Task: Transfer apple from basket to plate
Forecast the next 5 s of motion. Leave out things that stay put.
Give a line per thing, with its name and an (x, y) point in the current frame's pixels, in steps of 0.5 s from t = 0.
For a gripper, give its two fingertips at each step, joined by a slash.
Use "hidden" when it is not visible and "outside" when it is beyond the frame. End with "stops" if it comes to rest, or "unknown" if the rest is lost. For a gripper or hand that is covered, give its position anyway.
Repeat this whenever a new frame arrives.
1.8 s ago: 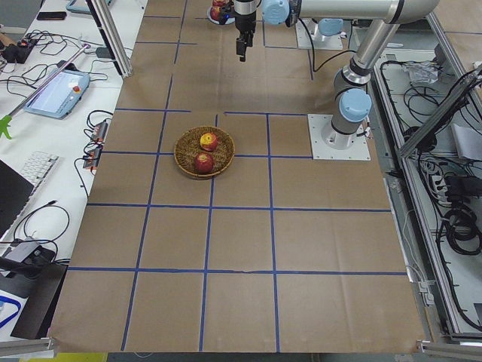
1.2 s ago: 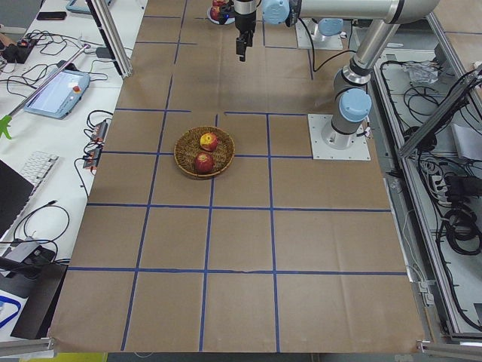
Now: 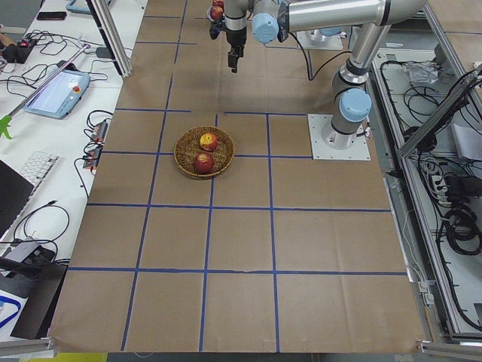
yellow-red apple: (209, 142) (209, 142) (209, 142) (209, 142) (209, 142) (209, 142) (209, 137) (209, 114) (216, 87) (222, 65) (222, 68)
robot's left gripper: (232, 76)/(239, 62) (223, 97)/(232, 83) (211, 121)/(221, 106) (206, 134)/(217, 119) (207, 144)/(217, 129) (205, 149)/(215, 134) (208, 147)/(214, 137) (208, 117)/(212, 109) (220, 80)/(222, 72) (223, 71)/(225, 64) (222, 74)/(223, 67)

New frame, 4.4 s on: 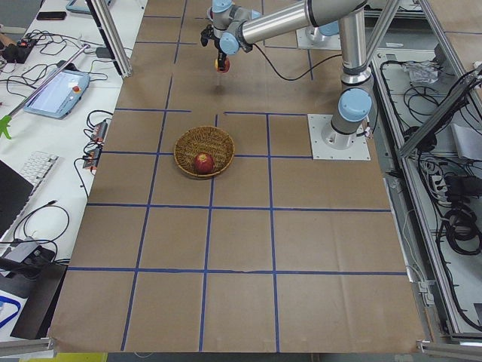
robot's left gripper: (223, 71)/(225, 64) (222, 73)/(223, 66) (222, 75)/(224, 68) (221, 73)/(224, 61) (225, 64)/(231, 51) (243, 58)/(249, 43) stops
robot's right gripper: outside outside outside outside outside outside (228, 10)/outside (220, 44)/(223, 33) (217, 69)/(220, 58) (220, 75)/(223, 64) (222, 78)/(224, 68)

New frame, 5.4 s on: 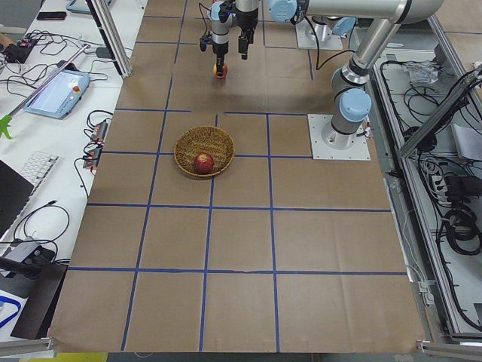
robot's right gripper: (221, 75)/(222, 69) (218, 47)/(219, 41) (222, 9)/(223, 3) outside outside (224, 0)/outside (224, 2)/outside outside outside outside outside

